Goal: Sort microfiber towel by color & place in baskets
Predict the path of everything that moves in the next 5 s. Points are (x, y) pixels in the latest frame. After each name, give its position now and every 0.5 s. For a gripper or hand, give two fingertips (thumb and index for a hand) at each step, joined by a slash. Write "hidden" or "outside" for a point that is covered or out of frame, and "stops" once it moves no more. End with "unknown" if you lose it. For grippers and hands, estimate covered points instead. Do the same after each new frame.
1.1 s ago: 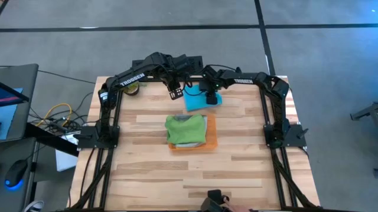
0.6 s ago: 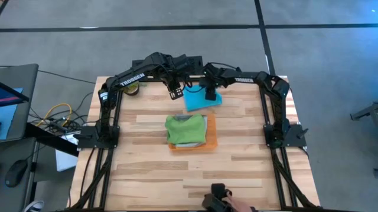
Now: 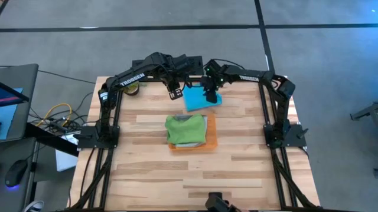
blue microfiber towel: (201, 98) (201, 98) (200, 97) (200, 97) (200, 97) (200, 96) (200, 92) (200, 87) (197, 89) (190, 109) (188, 127)
robot's left gripper: (173, 83)/(175, 86) (173, 83)/(175, 87) (173, 83)/(174, 87) (173, 86)/(175, 89) (172, 86)/(173, 90) (172, 86)/(173, 90) (172, 86)/(173, 90) (170, 83)/(171, 87) (162, 78)/(164, 81) (154, 75)/(156, 79) (151, 74)/(153, 78)
robot's right gripper: (204, 95)/(204, 90) (202, 98)/(202, 92) (200, 98)/(201, 91) (201, 100)/(203, 94) (203, 96)/(203, 95) (204, 93)/(204, 93) (202, 89)/(202, 89) (201, 84)/(201, 84) (197, 85)/(197, 85) (189, 107)/(189, 106) (185, 126)/(185, 125)

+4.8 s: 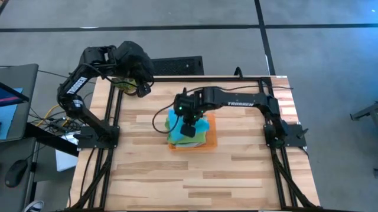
blue microfiber towel: (187, 125) (189, 129) (192, 133) stops
hand on the left: outside outside outside outside outside outside outside (4, 179)/(15, 180) (1, 175)/(13, 167) (1, 174)/(12, 174) (1, 180)/(11, 179)
robot's left gripper: (151, 74)/(153, 78) (151, 74)/(153, 78) (151, 74)/(153, 78) (144, 77)/(144, 77) (135, 90)/(135, 90) (136, 97)/(136, 97) (137, 100)/(137, 100) (138, 103)/(138, 103) (145, 107)/(145, 107) stops
robot's right gripper: (185, 121)/(185, 121) (186, 127)/(187, 124) (189, 129)/(192, 120) (197, 106)/(197, 105) (214, 87)/(215, 86) (229, 95)/(229, 95) (241, 101)/(241, 101) (252, 101)/(252, 101) (246, 105)/(246, 105) (238, 114)/(238, 113) (235, 117)/(235, 116)

